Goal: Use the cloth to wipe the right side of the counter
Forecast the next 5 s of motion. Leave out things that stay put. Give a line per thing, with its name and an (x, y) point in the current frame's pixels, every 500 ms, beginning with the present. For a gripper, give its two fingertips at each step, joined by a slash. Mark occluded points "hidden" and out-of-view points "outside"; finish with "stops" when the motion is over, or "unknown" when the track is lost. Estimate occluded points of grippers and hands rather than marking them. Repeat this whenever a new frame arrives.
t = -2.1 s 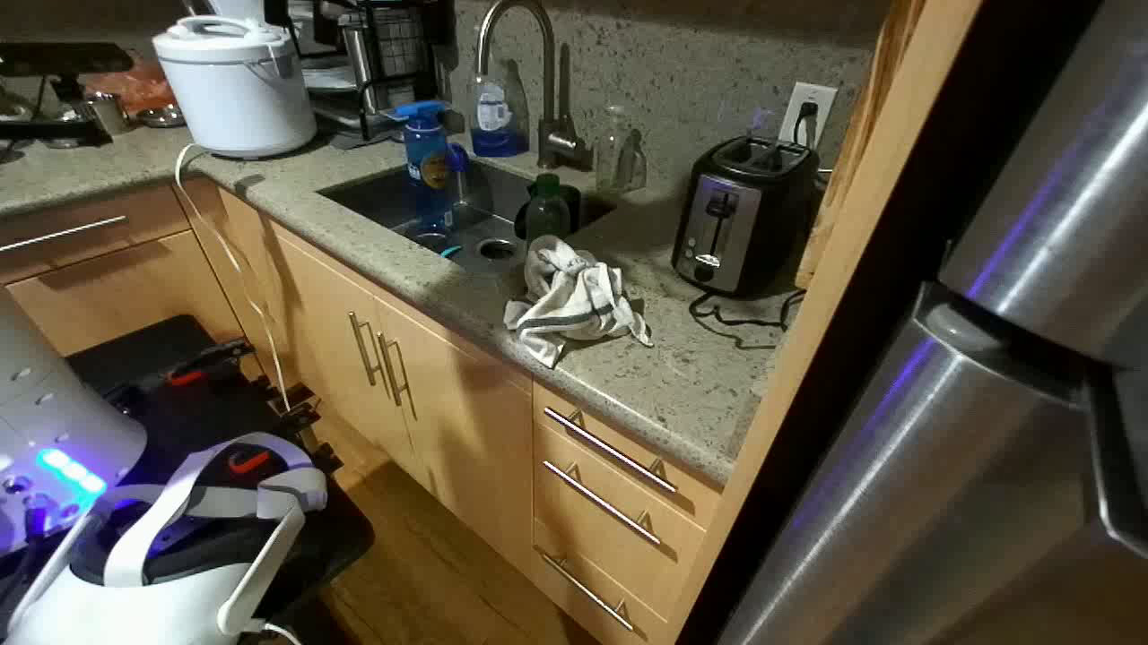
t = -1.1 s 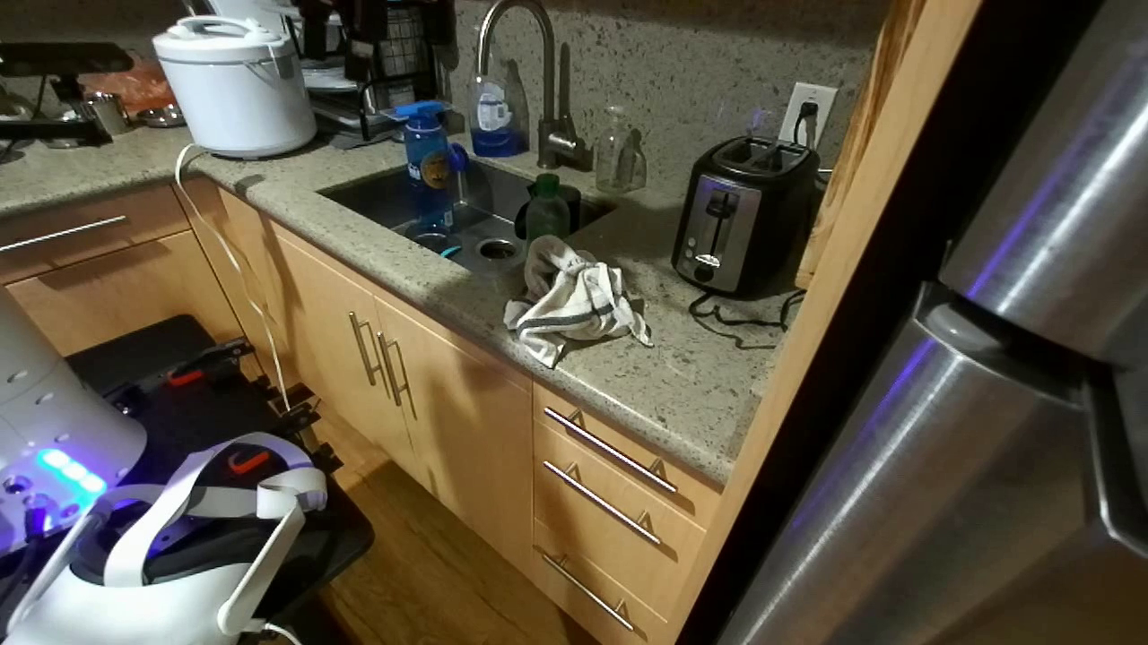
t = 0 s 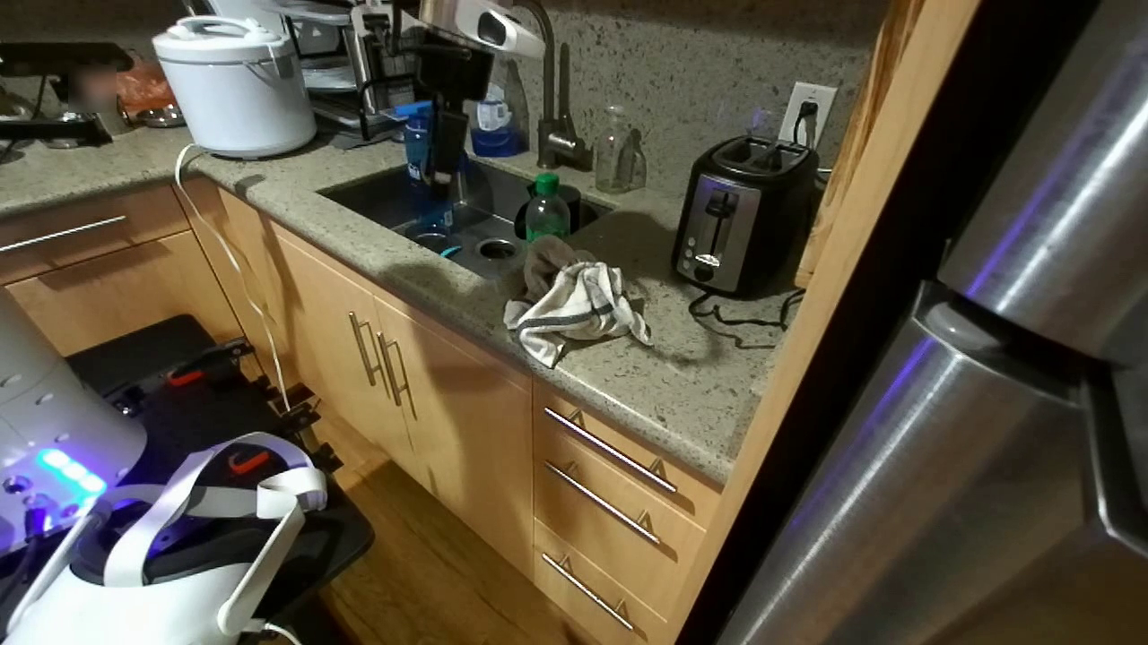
white striped cloth: (572, 301) (572, 301) (572, 301) (572, 301) (572, 301) (572, 301) (572, 305) (572, 306) (572, 297) (564, 285) (555, 275)
gripper: (439, 199)/(433, 177) (492, 240)/(503, 216) (505, 250)/(518, 226) (510, 266)/(522, 242) (538, 275)/(553, 250) (554, 282)/(571, 256) (557, 304)/(576, 278) (559, 312)/(573, 292) (567, 295)/(570, 290) (559, 283)/(561, 279) (555, 277)/(556, 273)

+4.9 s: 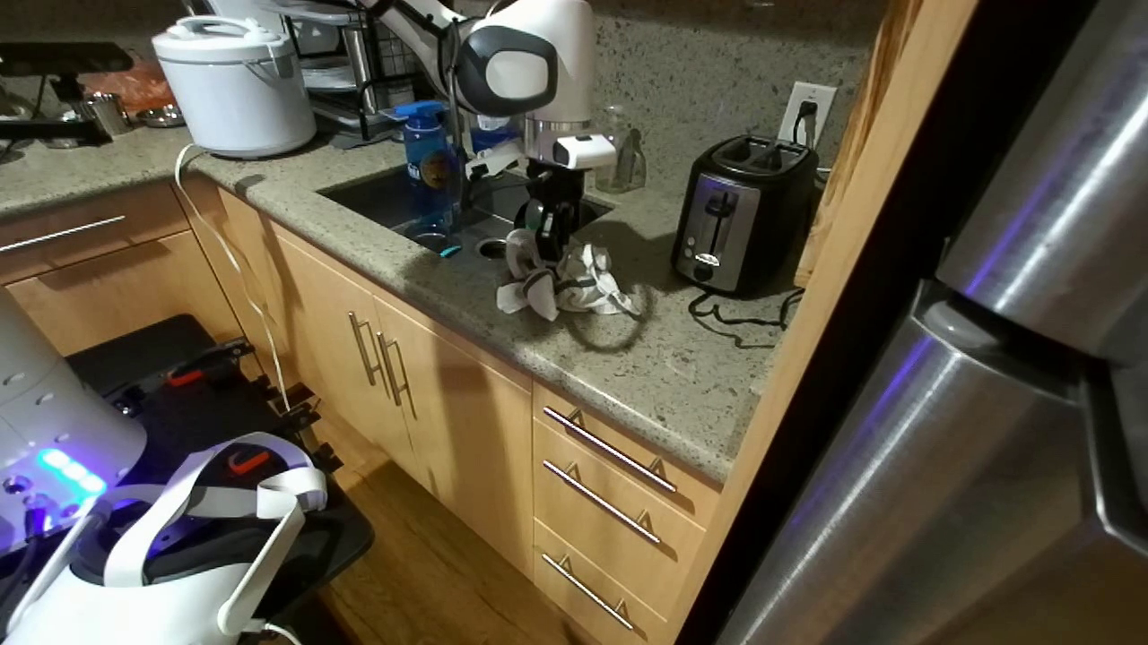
white striped cloth: (558, 278) (546, 266) (554, 262) (565, 262) (571, 263) (582, 263) (590, 262) (598, 256) (605, 250) (608, 244) (611, 234)
gripper: (555, 278)/(557, 275) (538, 262)/(540, 259) (545, 248)/(547, 245) (565, 258)/(567, 255) (565, 262)/(567, 258) (576, 263)/(578, 260) (585, 260)/(587, 258) (596, 256)/(598, 254) (606, 250)/(608, 248) (609, 246)/(610, 244) (614, 236)/(616, 233)

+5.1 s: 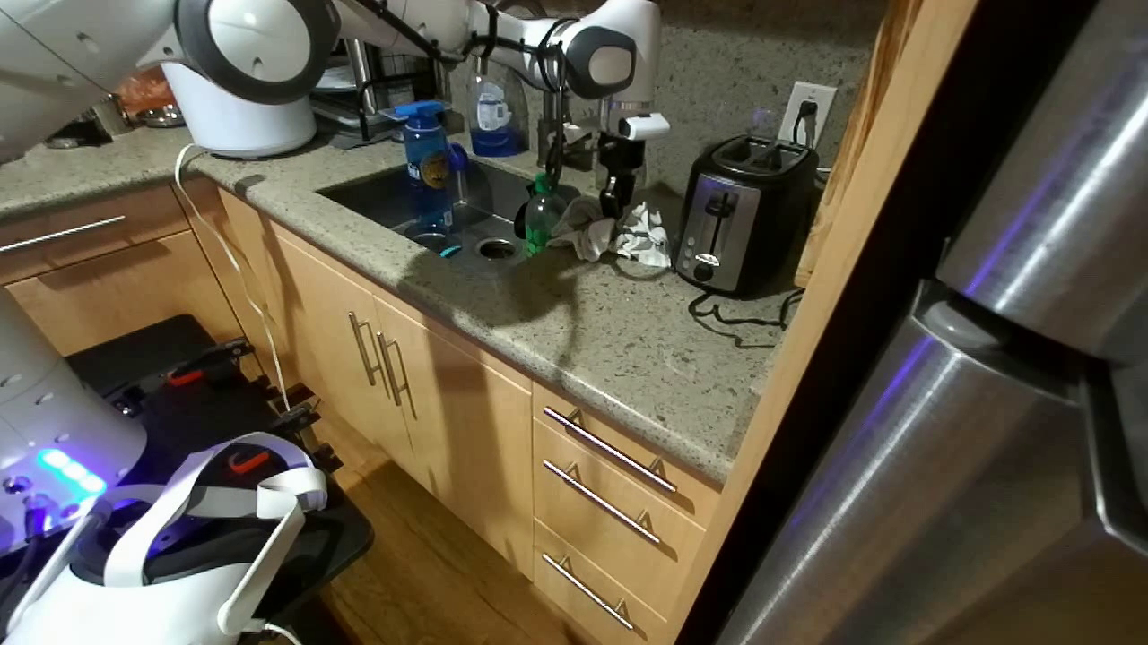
white striped cloth: (612, 233) (619, 229) (619, 231) (613, 238) (608, 244) (609, 246) (611, 249) (618, 255) (625, 262) stops
gripper: (615, 235)/(617, 232) (622, 231)/(624, 228) (625, 236)/(627, 233) (618, 246)/(620, 243) (613, 253)/(615, 251) (614, 254)/(616, 252) (618, 257)/(621, 255) (630, 265)/(633, 262) (641, 273)/(644, 271) stops

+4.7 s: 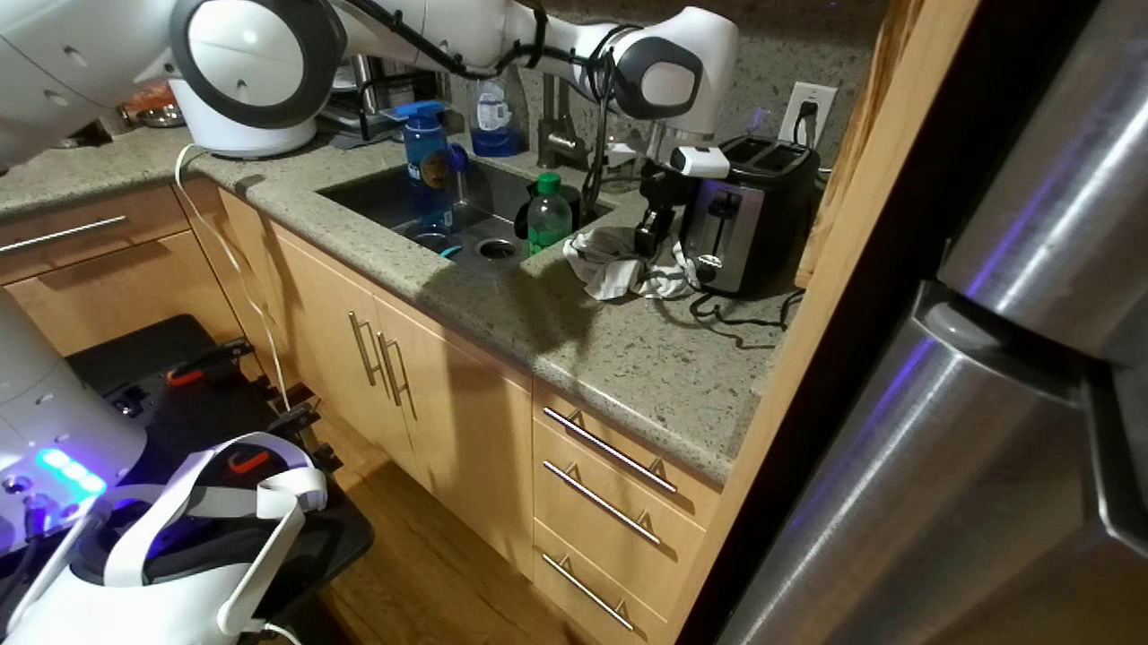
white striped cloth: (628, 265) (627, 268) (626, 270) (626, 272) (626, 272) (626, 272) (626, 272) (624, 272) (616, 271) (602, 269) (594, 269)
gripper: (642, 274)/(645, 271) (643, 274)/(645, 271) (640, 277)/(643, 274) (637, 281)/(639, 278) (637, 281)/(640, 279) (637, 281)/(639, 278) (636, 279)/(638, 277) (632, 278)/(633, 276) (618, 277)/(619, 275) (602, 276)/(603, 274) (594, 276)/(595, 274)

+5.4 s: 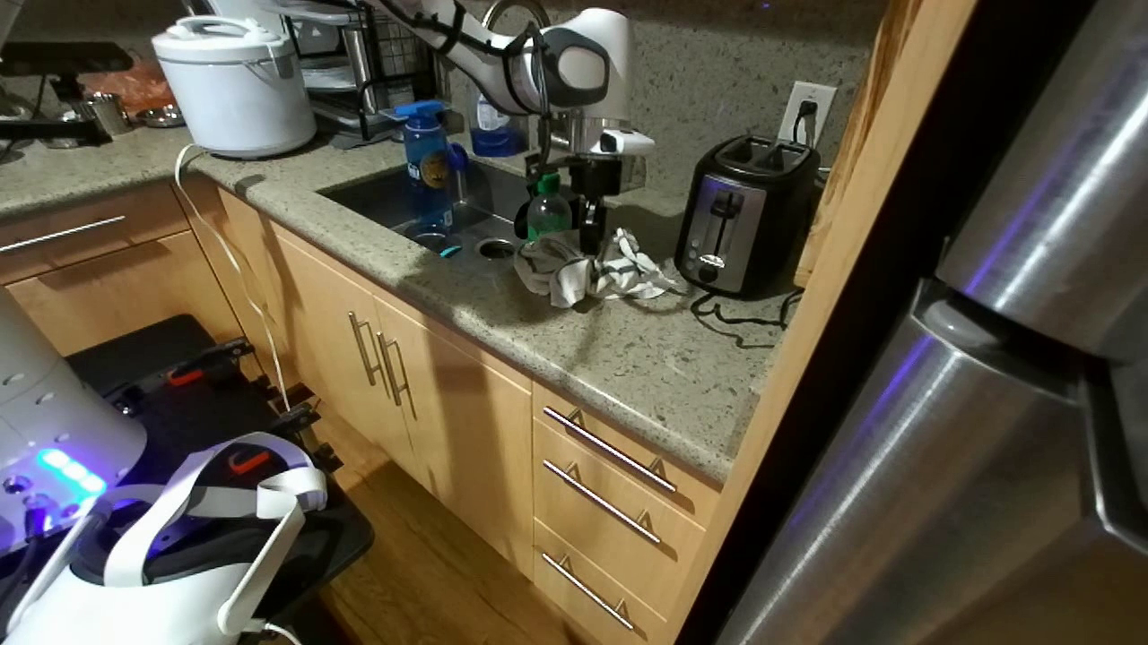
white striped cloth: (590, 269) (579, 269) (569, 267) (560, 266) (555, 265) (552, 265) (550, 265) (548, 266) (531, 275) (520, 294) (517, 297)
gripper: (591, 276)/(591, 274) (579, 274)/(580, 272) (570, 272)/(570, 271) (559, 271)/(559, 269) (553, 270)/(552, 269) (551, 270)/(550, 268) (549, 270)/(549, 268) (548, 272)/(547, 268) (530, 291)/(530, 275) (511, 311)/(513, 288) (516, 297)/(520, 268)

